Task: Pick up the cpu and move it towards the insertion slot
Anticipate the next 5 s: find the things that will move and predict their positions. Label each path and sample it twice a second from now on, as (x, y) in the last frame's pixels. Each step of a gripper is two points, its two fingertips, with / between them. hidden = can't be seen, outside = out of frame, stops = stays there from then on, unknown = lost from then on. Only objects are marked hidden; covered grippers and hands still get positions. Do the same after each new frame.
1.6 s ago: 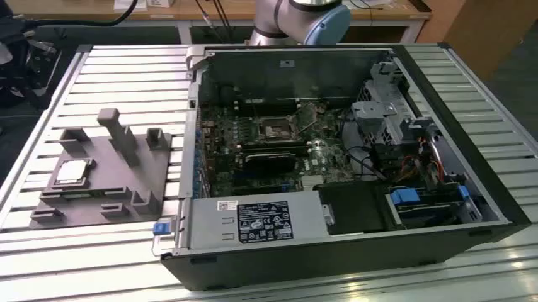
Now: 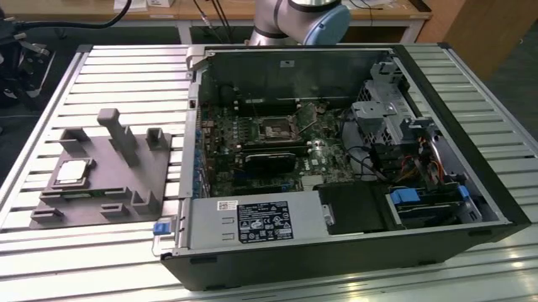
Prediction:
gripper: (46, 119)/(46, 119) (42, 120)/(42, 120) (39, 121)/(38, 121) (37, 123)/(36, 123) (43, 123)/(31, 124) (51, 124)/(24, 126) (59, 126)/(19, 129) (63, 129)/(18, 132) (63, 133)/(18, 136) (63, 137)/(19, 140) (64, 141)/(21, 144)

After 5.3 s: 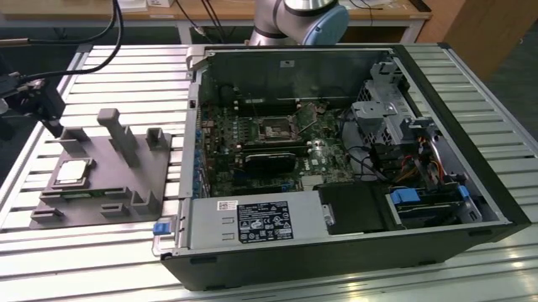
gripper: (65, 143)/(22, 147) (67, 147)/(25, 150) (72, 150)/(26, 153) (75, 152)/(27, 156) (78, 155)/(30, 159) (80, 158)/(34, 162) (83, 161)/(37, 165) (85, 164)/(40, 168) (87, 165)/(43, 169) (90, 167)/(46, 171) (92, 170)/(49, 174)

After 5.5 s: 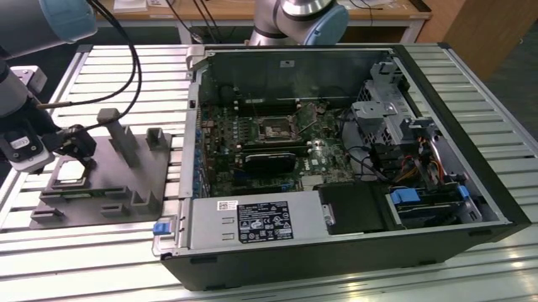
gripper: (94, 172)/(51, 176) (96, 174)/(54, 178) (95, 175)/(57, 178) (94, 175)/(59, 178) (94, 175)/(61, 179) (93, 176)/(64, 179) stops

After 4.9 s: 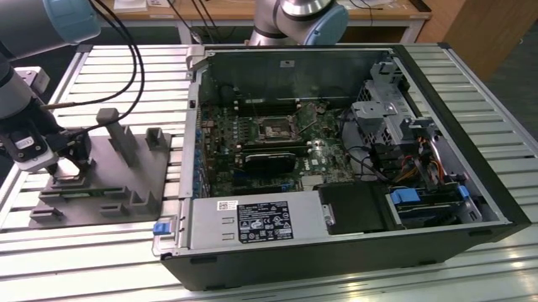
square silver CPU: (69, 169) (68, 168) (67, 167) (66, 166) (65, 165) (64, 164) (62, 163) (61, 162) (60, 160) stops
gripper: (90, 175)/(65, 177) (89, 174)/(65, 177) (89, 174)/(64, 176) (88, 173)/(63, 176) (87, 172)/(62, 175) (86, 171)/(61, 173) (85, 169)/(59, 172) (83, 168)/(58, 170) (82, 167)/(56, 169) stops

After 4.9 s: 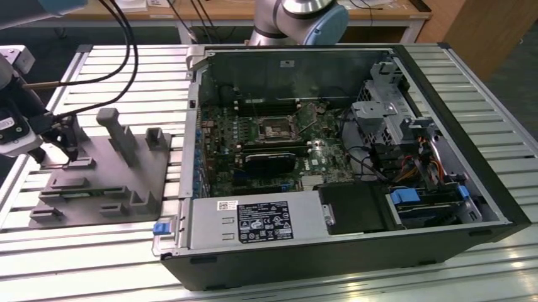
square silver CPU: (57, 158) (56, 156) (54, 155) (53, 153) (51, 152) (50, 151) (49, 149) (47, 148) (46, 147) stops
gripper: (80, 164)/(54, 166) (79, 163)/(52, 165) (77, 161)/(51, 164) (76, 160)/(49, 162) (75, 158)/(48, 161) (74, 157)/(47, 160) (73, 156)/(46, 158) (72, 155)/(45, 157) (71, 154)/(44, 156) stops

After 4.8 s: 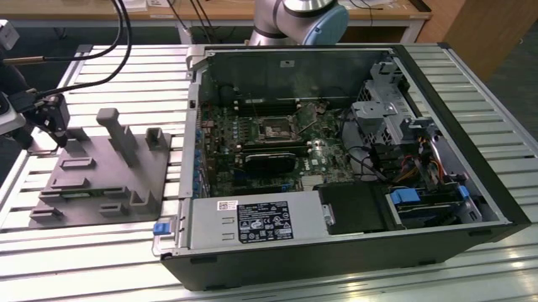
square silver CPU: (45, 144) (43, 143) (42, 142) (40, 140) (38, 138) (37, 136) (35, 135) (33, 133) (31, 131) (30, 129) (28, 127)
gripper: (69, 152)/(42, 154) (68, 150)/(41, 153) (67, 149)/(39, 151) (66, 147)/(38, 150) (65, 146)/(37, 148) (64, 145)/(35, 147) (63, 143)/(34, 145) (61, 141)/(32, 144) (60, 139)/(30, 142) (58, 138)/(29, 140) (57, 136)/(27, 138)

